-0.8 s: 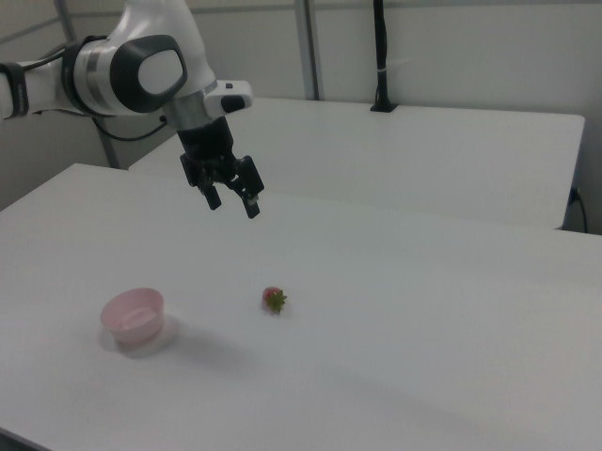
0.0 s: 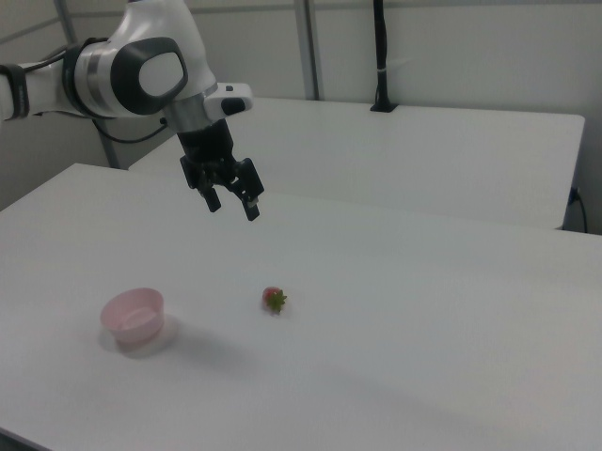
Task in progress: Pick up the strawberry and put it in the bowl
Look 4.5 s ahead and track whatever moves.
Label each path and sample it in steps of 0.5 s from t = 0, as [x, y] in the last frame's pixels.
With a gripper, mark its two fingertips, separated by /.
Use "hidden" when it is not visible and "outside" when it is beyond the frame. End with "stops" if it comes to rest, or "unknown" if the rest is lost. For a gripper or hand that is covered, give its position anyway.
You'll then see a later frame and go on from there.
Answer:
red strawberry: [274, 300] [274, 300] [273, 300] [266, 297] [252, 280] [238, 264] [203, 260] [142, 282] [122, 317] [122, 318]
gripper: [254, 217]/[219, 210] [264, 224]/[229, 217] [296, 276]/[253, 283] [284, 292]/[255, 300] [283, 293]/[268, 298] [281, 282]/[266, 286] [207, 242]/[191, 246] [160, 275]/[145, 278] [166, 273]/[126, 280] [175, 227]/[138, 225]

